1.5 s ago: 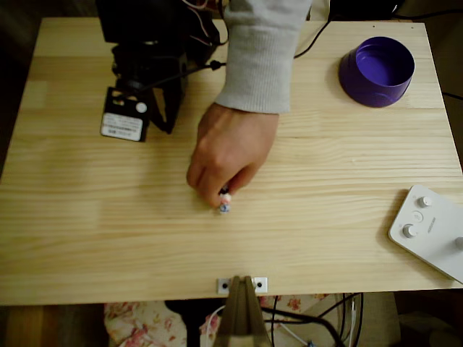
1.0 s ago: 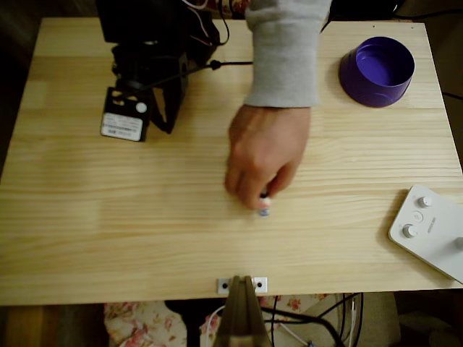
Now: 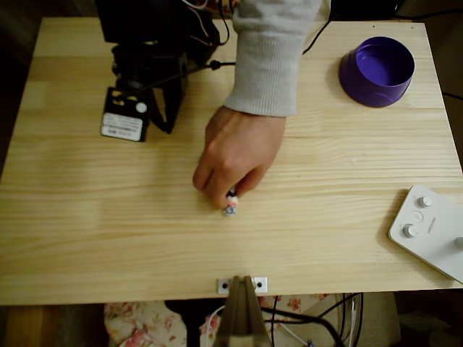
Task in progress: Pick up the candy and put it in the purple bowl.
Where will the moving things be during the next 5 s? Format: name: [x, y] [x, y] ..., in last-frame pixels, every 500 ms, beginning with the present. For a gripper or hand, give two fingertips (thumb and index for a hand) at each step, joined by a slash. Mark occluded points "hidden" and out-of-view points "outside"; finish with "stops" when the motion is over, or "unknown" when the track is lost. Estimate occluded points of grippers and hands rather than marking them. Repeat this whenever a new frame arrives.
human hand: [237, 193]/[223, 207] [236, 192]/[222, 206] [235, 192]/[221, 204] [234, 190]/[219, 201] [288, 153]/[263, 160] [367, 101]/[334, 101] outside outside outside outside outside
gripper: [167, 134]/[167, 134] [167, 134]/[167, 134] [167, 134]/[167, 134] [167, 134]/[167, 134] [167, 134]/[167, 134] [167, 134]/[167, 134] [167, 134]/[167, 134] [168, 134]/[168, 134] [167, 134]/[167, 134] [170, 129]/[169, 129] [211, 140]/[210, 140]

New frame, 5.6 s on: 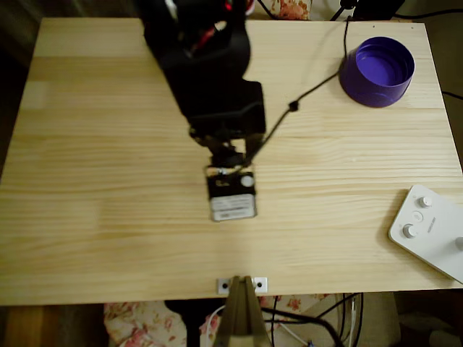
pink wrapped candy: [224, 194] [224, 194] [225, 194] [218, 188] [240, 129] [295, 54] hidden [387, 34] [396, 41] [395, 54] [381, 73]
gripper: [246, 171]/[236, 171] [243, 192]/[211, 190] [235, 197]/[215, 194] [225, 199]/[216, 198] [228, 141]/[217, 143] outside/[347, 6] outside [388, 39]/[384, 48] [405, 37]/[401, 46] [413, 39]/[406, 56] [411, 55]/[405, 67]

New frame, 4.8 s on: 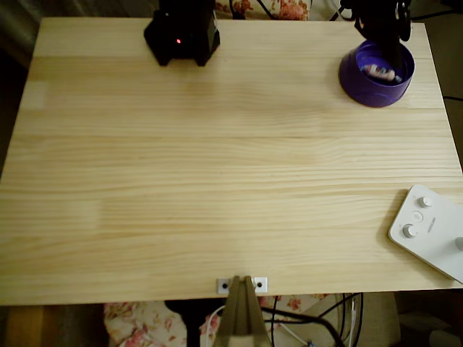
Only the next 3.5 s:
gripper: [419, 39]/[408, 65] [383, 88]/[382, 89] [204, 141]/[203, 142] [160, 137]/[160, 137] stops

